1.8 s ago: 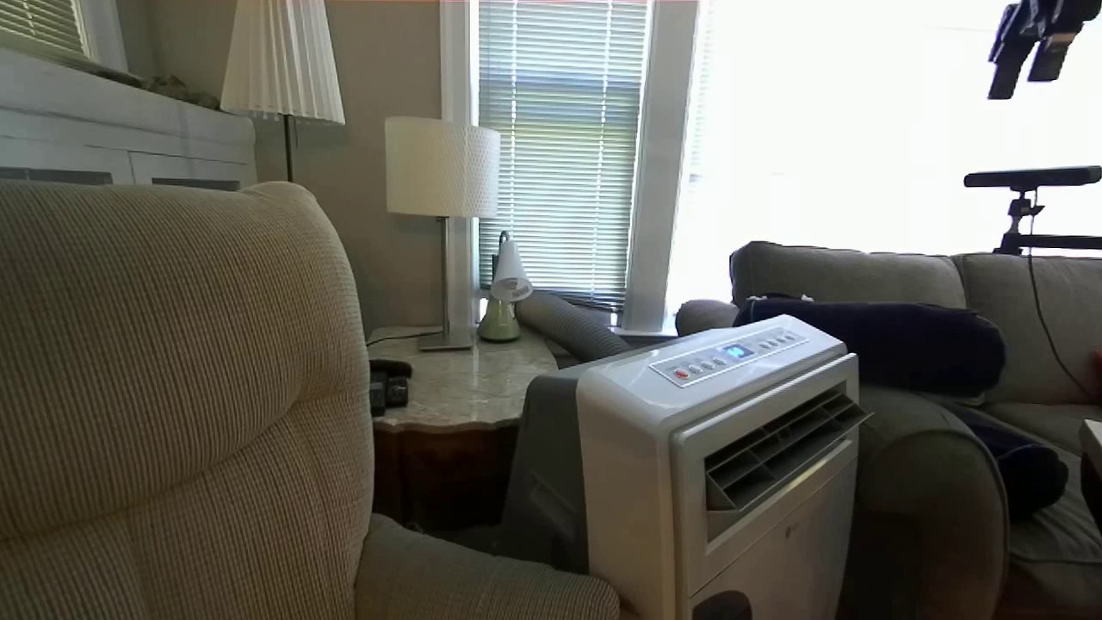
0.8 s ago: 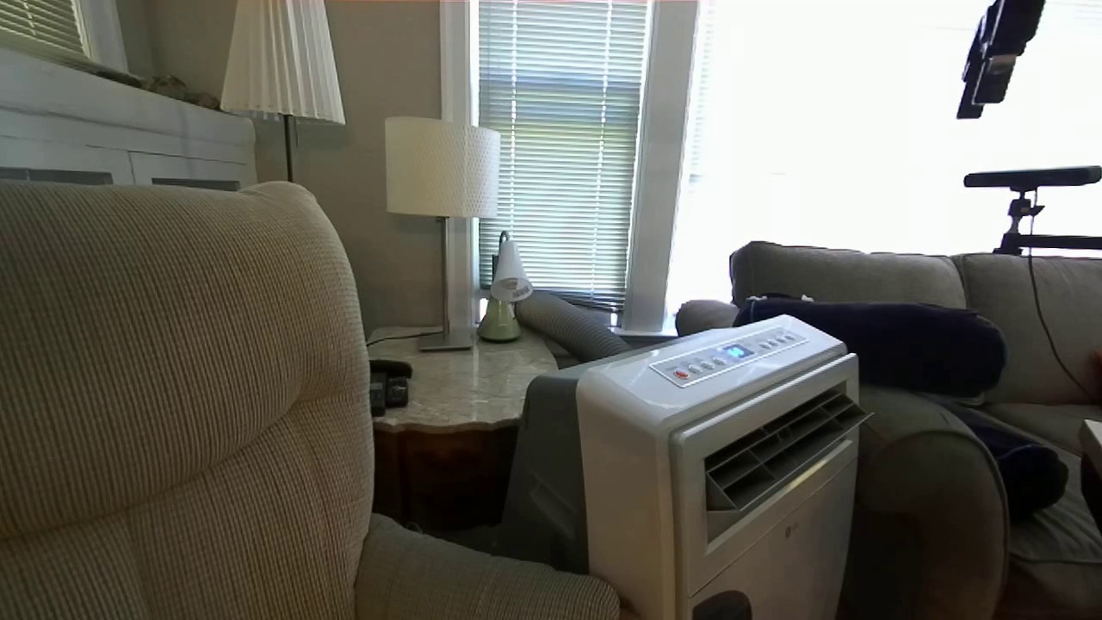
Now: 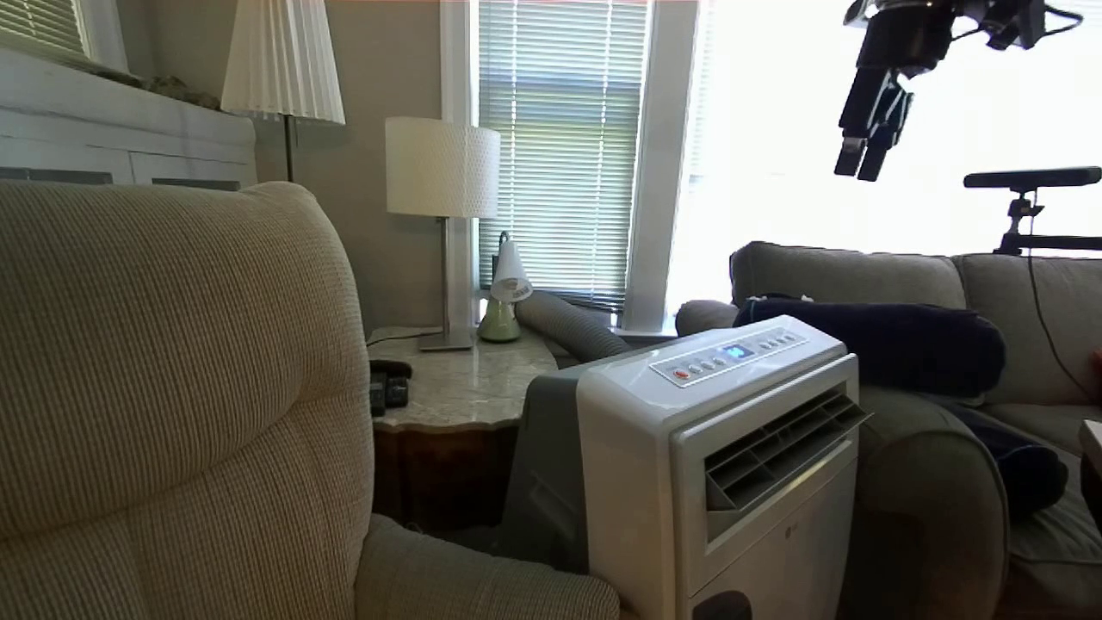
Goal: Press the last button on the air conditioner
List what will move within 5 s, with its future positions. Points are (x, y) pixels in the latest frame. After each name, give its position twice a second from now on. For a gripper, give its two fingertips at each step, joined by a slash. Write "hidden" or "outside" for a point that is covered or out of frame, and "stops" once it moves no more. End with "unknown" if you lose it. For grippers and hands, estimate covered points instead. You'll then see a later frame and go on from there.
gripper: (865, 181)/(844, 176) (841, 222)/(809, 221) (826, 248)/(789, 249) (806, 261)/(767, 261) (801, 260)/(762, 260) (794, 261)/(767, 260) (790, 265)/(784, 266) (800, 279)/(799, 279) (807, 296)/(806, 296) (799, 311)/(799, 311) (794, 320)/(793, 321)

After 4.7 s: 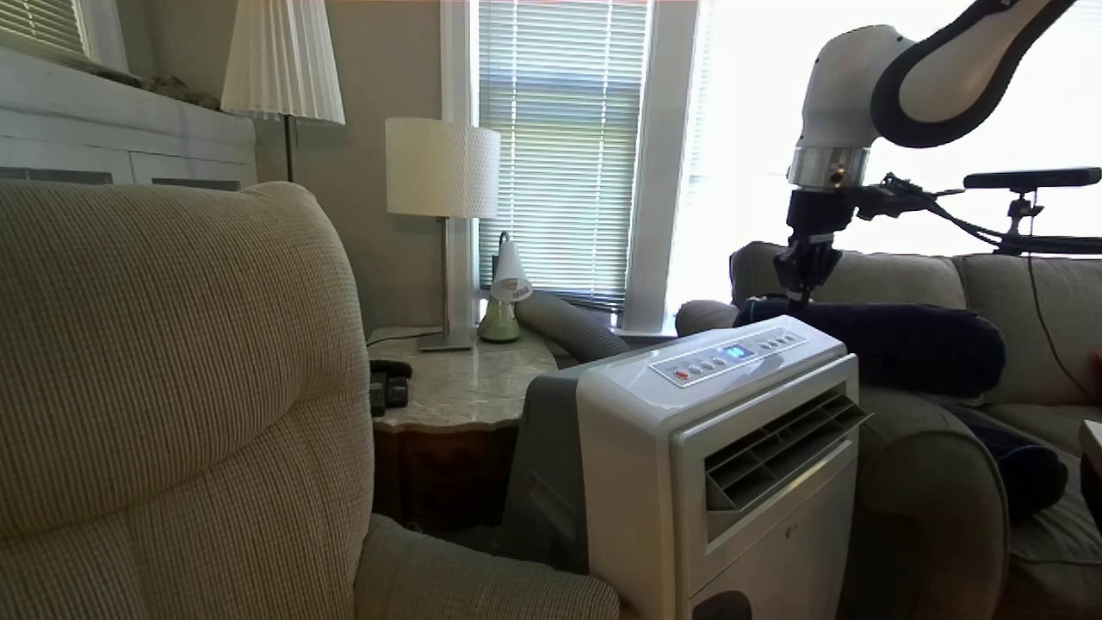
gripper: (796, 315)/(796, 315) (794, 322)/(793, 322) (796, 327)/(796, 327) (798, 329)/(798, 329) (800, 333)/(800, 333) (794, 332)/(793, 332) (795, 335)/(795, 335) (792, 336)/(792, 336) (792, 336)/(791, 336) (791, 336)/(791, 336) (803, 321)/(802, 322)

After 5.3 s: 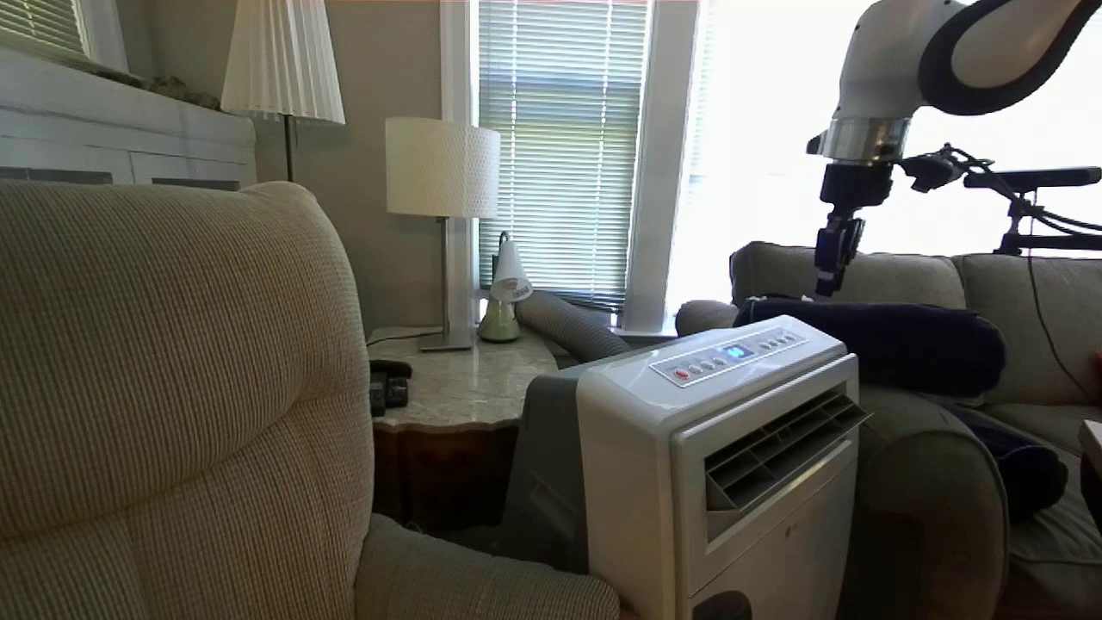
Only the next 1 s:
gripper: (832, 289)/(824, 295) (885, 235)/(867, 242) (936, 199)/(914, 203)

